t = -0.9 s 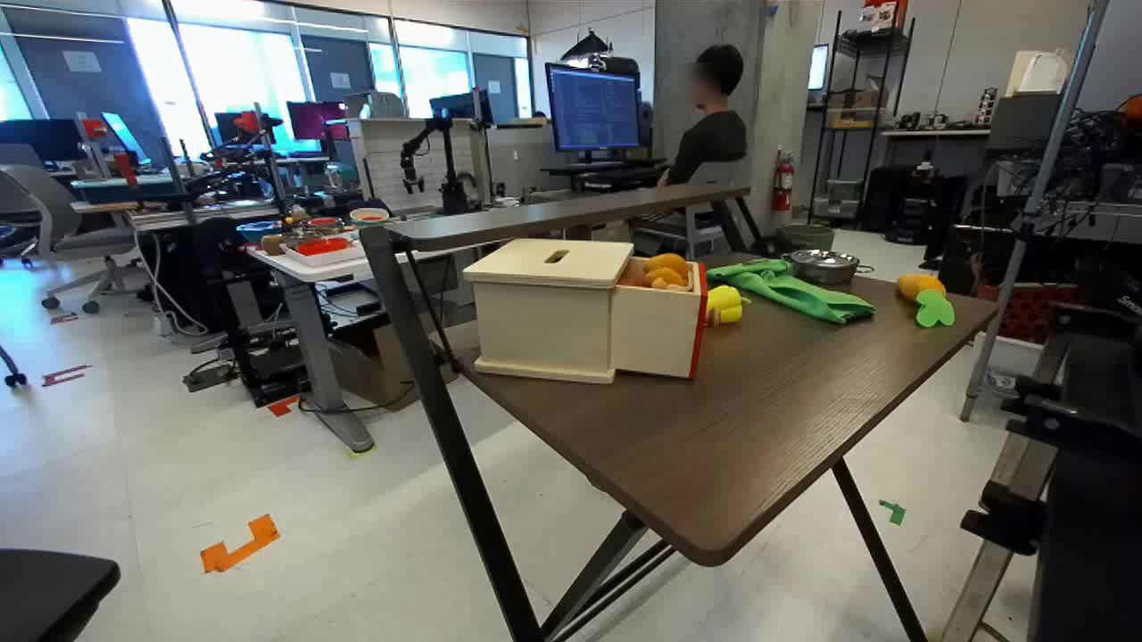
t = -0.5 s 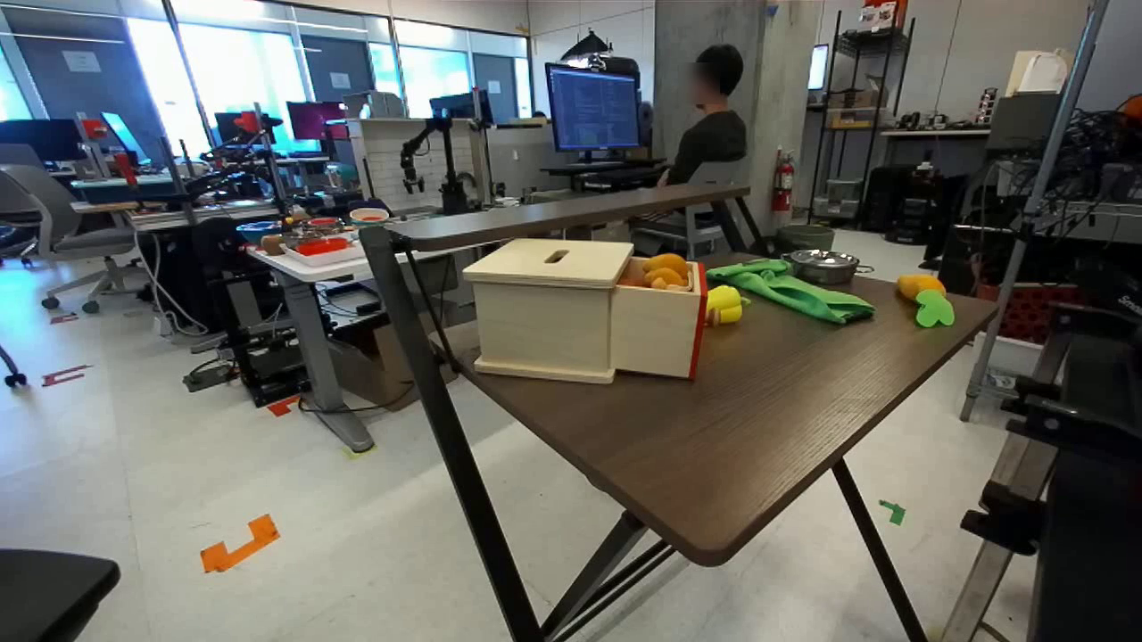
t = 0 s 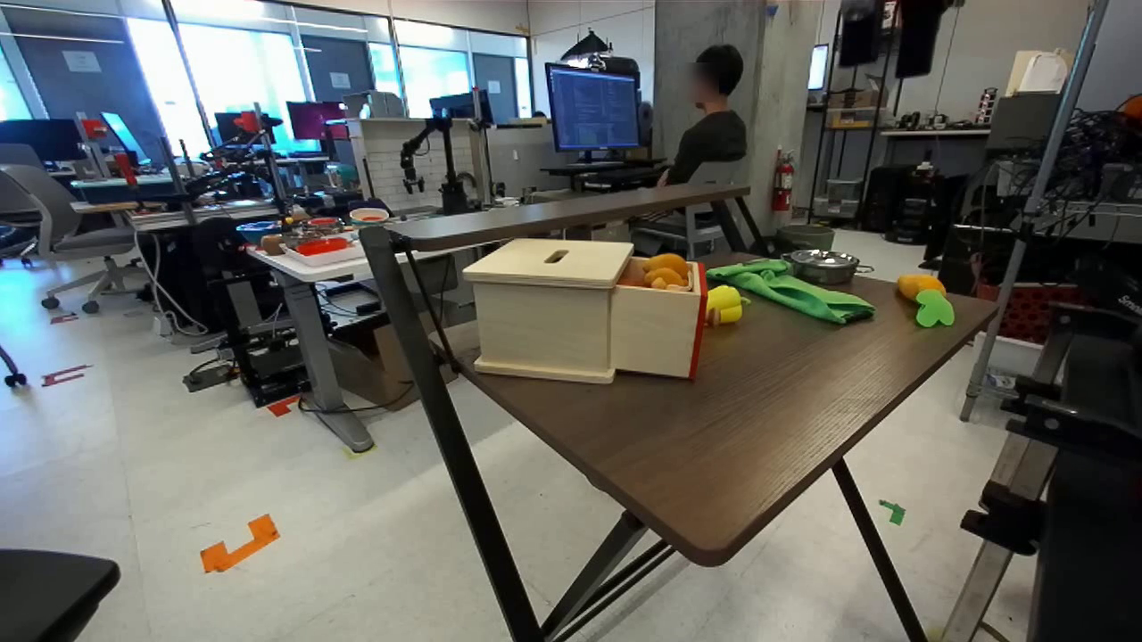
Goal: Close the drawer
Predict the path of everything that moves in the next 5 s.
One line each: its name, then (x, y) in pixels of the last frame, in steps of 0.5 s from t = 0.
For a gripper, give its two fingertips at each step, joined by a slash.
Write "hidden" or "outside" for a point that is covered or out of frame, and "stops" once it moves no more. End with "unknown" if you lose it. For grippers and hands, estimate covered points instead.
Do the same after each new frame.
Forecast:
wooden drawer with red front: (641, 317) (641, 317) (641, 317) (641, 317) (641, 317) (641, 317) (641, 317) (641, 317) (620, 315) (602, 314) (592, 314)
gripper: (911, 74)/(861, 66) (810, 193)/(772, 209) (763, 246)/(737, 264) (769, 283)/(760, 295) (799, 282)/(795, 296) (789, 301)/(787, 327) (768, 300)/(766, 332) (744, 298)/(740, 331) (707, 302)/(695, 333) (693, 297)/(676, 325) (689, 301)/(667, 327)

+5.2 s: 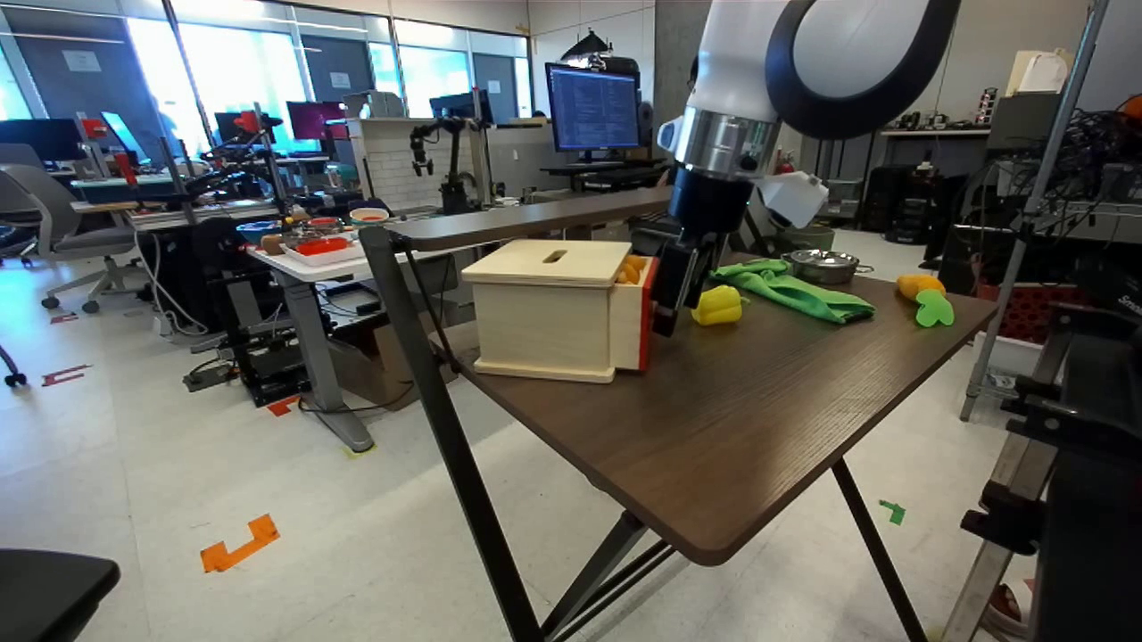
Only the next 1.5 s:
wooden drawer with red front: (589, 314) (577, 313) (562, 312) (557, 312)
gripper: (687, 305)/(663, 331) (677, 304)/(650, 329) (661, 305)/(629, 329) (660, 305)/(628, 330)

